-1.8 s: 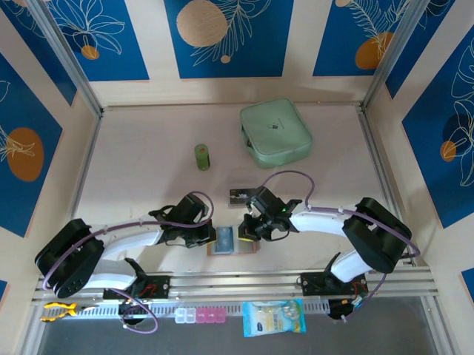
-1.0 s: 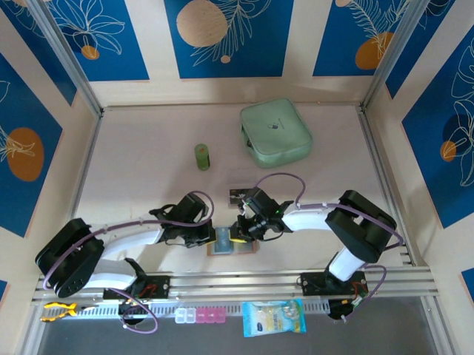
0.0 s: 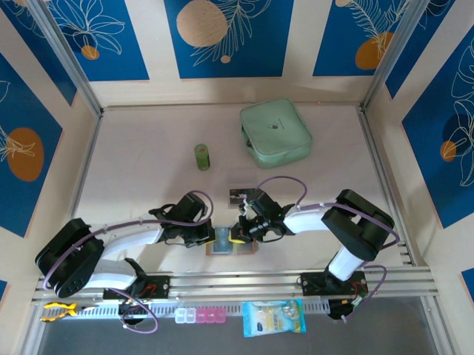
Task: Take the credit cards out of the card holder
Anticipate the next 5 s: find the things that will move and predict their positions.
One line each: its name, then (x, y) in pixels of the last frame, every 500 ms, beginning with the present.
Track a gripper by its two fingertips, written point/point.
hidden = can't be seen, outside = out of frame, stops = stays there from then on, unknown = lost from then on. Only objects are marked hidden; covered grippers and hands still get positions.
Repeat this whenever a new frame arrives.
blue credit card: (222, 240) (228, 239) (237, 237) (239, 237) (238, 237) (239, 236) (242, 220) (245, 195) (244, 183) (244, 179) (244, 184)
robot's left gripper: (214, 239)/(214, 239) (214, 239)/(214, 239) (214, 239)/(214, 239) (215, 239)/(215, 239) (215, 238)/(215, 238) (215, 238)/(215, 238) (215, 238)/(215, 238) (211, 238)/(216, 236) (206, 238)/(212, 236) (202, 239)/(208, 237) (201, 239)/(207, 237)
robot's right gripper: (231, 238)/(231, 238) (236, 236)/(236, 236) (245, 234)/(245, 234) (245, 233)/(246, 233) (241, 234)/(243, 234) (242, 233)/(242, 234) (251, 216)/(251, 216) (252, 190)/(252, 190) (249, 181)/(249, 180) (248, 177)/(248, 177) (248, 182)/(248, 182)

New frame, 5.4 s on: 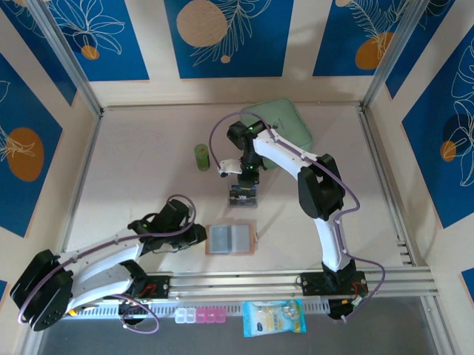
robot's right gripper: (246, 187)/(246, 185) (246, 174)/(246, 170) (247, 176)/(247, 175) (246, 177)/(246, 174) (237, 184)/(239, 181) (236, 215)/(237, 215) (229, 236)/(235, 236) (221, 239)/(227, 239) (218, 238)/(225, 239) (222, 239)/(229, 239) (225, 240)/(232, 240)

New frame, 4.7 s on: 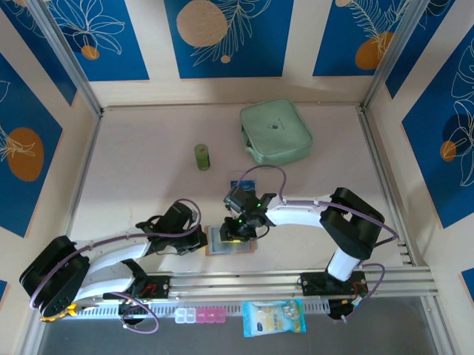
robot's left gripper: (207, 244)/(207, 244) (205, 242)/(207, 241) (209, 239)/(215, 236) (216, 239)/(219, 237) (223, 233)/(227, 231) (235, 235)/(240, 233) (238, 234)/(248, 231) (230, 232)/(238, 229) (212, 237)/(214, 235) stops
robot's right gripper: (224, 239)/(232, 240) (225, 240)/(232, 240) (226, 239)/(233, 239) (226, 239)/(233, 240) (232, 230)/(239, 230) (244, 227)/(251, 228) (248, 225)/(255, 226) (245, 227)/(253, 228) (233, 234)/(238, 234) (228, 235)/(232, 235) (228, 236)/(232, 236)

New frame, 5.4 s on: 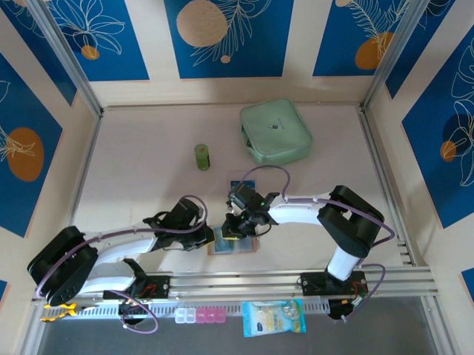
robot's right gripper: (224, 236)/(227, 236) (226, 236)/(231, 236) (227, 236)/(232, 236) (227, 233)/(232, 233) (233, 235)/(239, 236) (233, 237)/(239, 238) (232, 238)/(235, 238) stops

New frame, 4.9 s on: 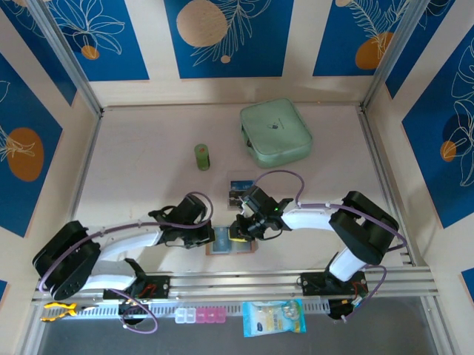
blue credit card: (221, 240) (221, 240) (221, 240) (221, 240) (224, 239) (233, 238) (236, 237) (236, 237) (238, 234) (243, 222) (247, 203)
robot's right gripper: (231, 237)/(234, 237) (230, 238)/(233, 239) (229, 238)/(230, 238) (230, 237)/(230, 237) (233, 237)/(233, 237) (238, 236)/(238, 236) (244, 232)/(245, 232) (240, 233)/(242, 233) (240, 235)/(241, 235) (248, 221)/(248, 221) (255, 199)/(256, 199)

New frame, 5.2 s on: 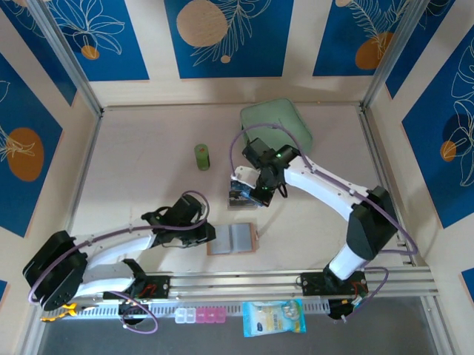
blue credit card: (249, 196) (244, 185) (244, 183) (241, 186) stops
robot's left gripper: (211, 238)/(214, 237) (204, 237)/(208, 236) (198, 239)/(202, 237) (198, 239)/(202, 237) (200, 238)/(203, 237) (205, 238)/(206, 238) (206, 242)/(206, 242) stops
robot's right gripper: (258, 197)/(258, 197) (248, 181)/(248, 181) (249, 180)/(249, 179) (249, 180)/(249, 177) (245, 184)/(246, 182) (240, 214)/(243, 213) (235, 232)/(237, 232) (227, 236)/(229, 235) (223, 238)/(225, 238) (224, 239)/(231, 239) (225, 237)/(230, 237)

